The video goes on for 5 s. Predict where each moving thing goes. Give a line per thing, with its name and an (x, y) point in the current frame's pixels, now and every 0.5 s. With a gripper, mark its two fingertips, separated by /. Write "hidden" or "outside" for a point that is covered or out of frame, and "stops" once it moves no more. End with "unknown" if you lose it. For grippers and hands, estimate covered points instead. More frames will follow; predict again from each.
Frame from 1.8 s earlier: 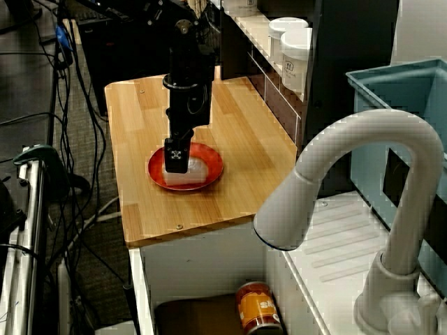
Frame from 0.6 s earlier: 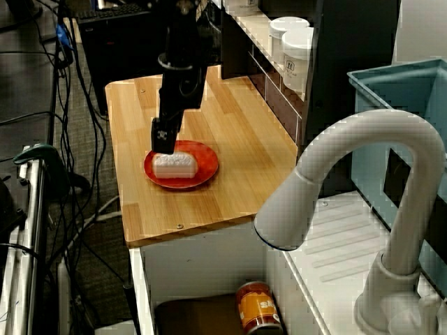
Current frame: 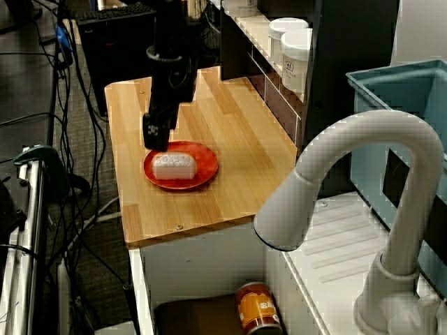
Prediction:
salmon sushi piece: (175, 166) (175, 166) (175, 167) (175, 160) (181, 133) (178, 143) (179, 145) (185, 158) stops
black robot gripper: (156, 149)/(168, 119) (160, 168)/(169, 138) (160, 180)/(167, 155) (158, 175)/(166, 154) (166, 149)/(172, 128) (166, 164)/(172, 141) (167, 166)/(173, 143) (166, 173)/(174, 140) (163, 167)/(171, 135) (163, 154)/(174, 125) (170, 155)/(189, 131)

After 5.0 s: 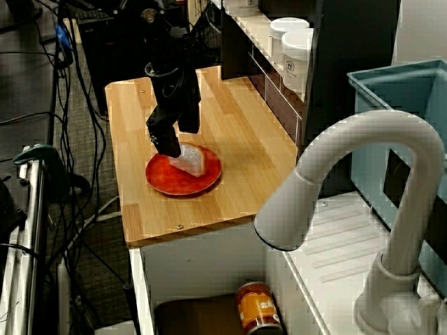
salmon sushi piece: (186, 159) (189, 159) (190, 158) (185, 151) (183, 121) (178, 103) (178, 104) (184, 109) (189, 112) stops
black robot gripper: (170, 155)/(189, 131) (176, 163)/(198, 140) (179, 166)/(198, 147) (174, 162)/(192, 143) (173, 131)/(187, 113) (172, 112)/(179, 94) (174, 115)/(179, 97) (176, 119)/(180, 96) (173, 124)/(177, 98) (178, 118)/(181, 94) (187, 121)/(189, 96)

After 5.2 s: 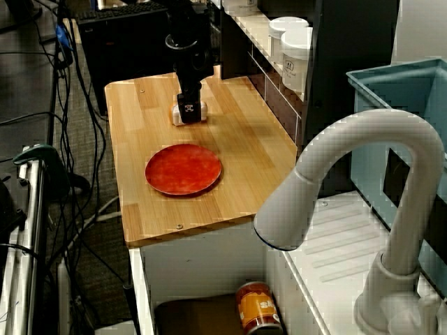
black robot gripper: (191, 122)/(192, 97) (189, 123)/(191, 97) (188, 125)/(190, 100) (190, 128)/(191, 102) (191, 131)/(193, 104) (195, 131)/(197, 105) (196, 135)/(198, 108) (195, 134)/(197, 107) (191, 130)/(194, 104) (188, 127)/(191, 101) (187, 124)/(189, 98)

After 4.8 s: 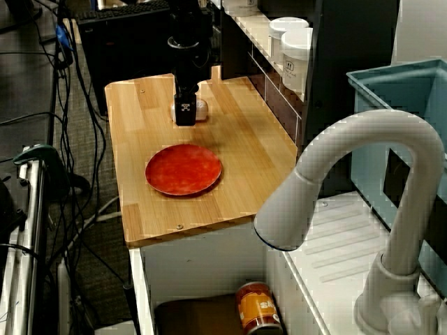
salmon sushi piece: (189, 111) (189, 111) (189, 111) (189, 110) (187, 103) stops
black robot gripper: (186, 125)/(189, 99) (188, 122)/(190, 97) (190, 122)/(193, 97) (193, 127)/(195, 101) (193, 135)/(198, 107) (191, 141)/(197, 114) (185, 133)/(190, 107) (177, 123)/(182, 97) (179, 115)/(182, 90) (181, 110)/(184, 86) (184, 115)/(186, 91)

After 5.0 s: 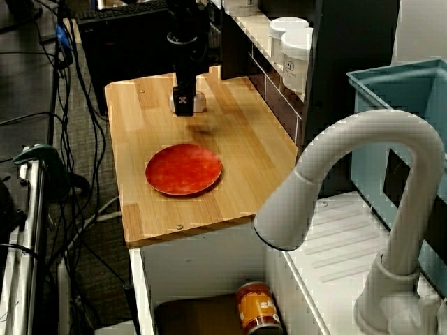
black robot gripper: (184, 115)/(186, 91) (181, 123)/(184, 98) (177, 131)/(182, 105) (171, 137)/(178, 111) (169, 127)/(175, 101) (172, 112)/(177, 87) (175, 101)/(178, 77) (178, 99)/(180, 76) (179, 103)/(182, 80) (182, 110)/(184, 92) (179, 106)/(182, 88)

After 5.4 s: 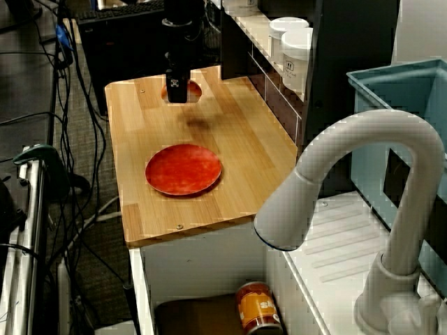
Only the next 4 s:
salmon sushi piece: (182, 91) (177, 103) (174, 114) (174, 127) (177, 142) (177, 157) stops
black robot gripper: (177, 102)/(180, 84) (170, 115)/(177, 96) (166, 129)/(176, 108) (166, 142)/(177, 120) (169, 156)/(181, 134) (170, 168)/(184, 144) (172, 160)/(188, 138) (175, 149)/(193, 129) (177, 137)/(198, 119)

